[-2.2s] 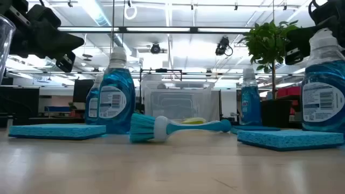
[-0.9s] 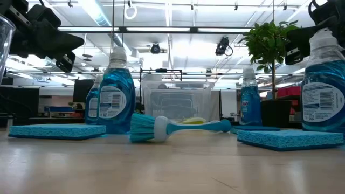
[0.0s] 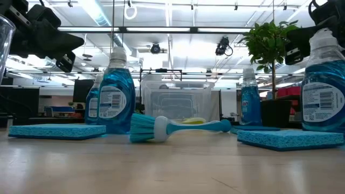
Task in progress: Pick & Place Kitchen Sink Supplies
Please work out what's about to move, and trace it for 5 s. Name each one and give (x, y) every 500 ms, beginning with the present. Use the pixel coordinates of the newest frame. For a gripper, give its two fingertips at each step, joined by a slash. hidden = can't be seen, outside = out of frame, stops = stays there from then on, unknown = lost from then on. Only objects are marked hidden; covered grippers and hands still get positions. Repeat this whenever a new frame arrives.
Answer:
robot's left gripper: (83, 42)/(83, 42) (83, 42)/(83, 42) (83, 42)/(83, 42) (83, 42)/(83, 42) (83, 42)/(83, 42) (83, 42)/(83, 42) (83, 42)/(83, 42) (83, 42)/(83, 42) (83, 42)/(83, 42) (83, 42)/(83, 42) (85, 33)/(85, 33)

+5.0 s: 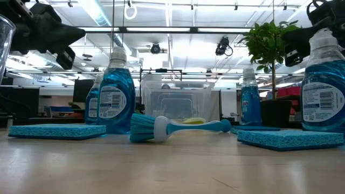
robot's left gripper: (85, 33)/(85, 33) (88, 33)/(88, 32) (87, 25)/(87, 25) (84, 8)/(84, 7) outside outside outside outside outside outside outside
robot's right gripper: (283, 37)/(283, 37) (282, 22)/(282, 22) (275, 19)/(274, 19) (275, 14)/(275, 15) outside/(277, 1) outside outside outside outside outside outside

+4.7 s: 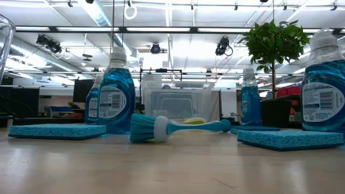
blue dish soap bottle: (117, 93) (117, 93) (117, 93) (117, 93) (117, 93) (117, 93) (117, 93) (117, 93) (117, 93) (117, 92) (125, 80)
robot's left gripper: outside outside (85, 34)/(85, 34) (77, 63)/(74, 59) (86, 82)/(77, 73) (100, 86)/(91, 75) (104, 80)/(92, 70) (110, 91)/(98, 81) (123, 96)/(111, 87) (125, 92)/(118, 86) (135, 77)/(130, 71)

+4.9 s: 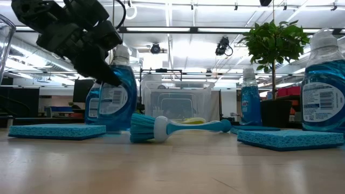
blue dish soap bottle: (118, 91) (154, 36) (162, 4) (182, 6) (189, 10) (192, 16) (192, 22) (191, 24) (191, 24) (190, 24) (202, 16)
robot's left gripper: (129, 87)/(123, 81) (161, 30)/(157, 22) outside (186, 4)/outside (198, 9)/outside (197, 13)/(198, 5) (197, 25)/(198, 17) (196, 26)/(197, 19) (196, 26)/(197, 18) (196, 26)/(197, 17) (192, 15)/outside
robot's right gripper: outside outside outside outside outside outside outside outside/(190, 1) outside outside outside

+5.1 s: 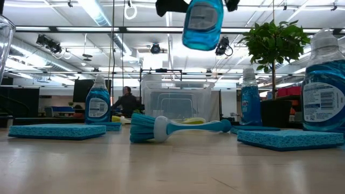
blue dish soap bottle: (204, 14) (283, 6) (330, 1) hidden hidden hidden hidden hidden hidden hidden hidden
robot's left gripper: (191, 10)/outside outside outside stops

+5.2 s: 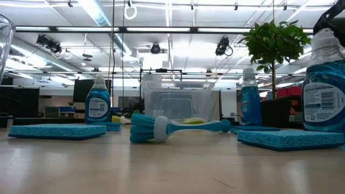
robot's right gripper: outside outside outside outside outside outside outside outside outside outside/(313, 19) (343, 14)/(303, 36)

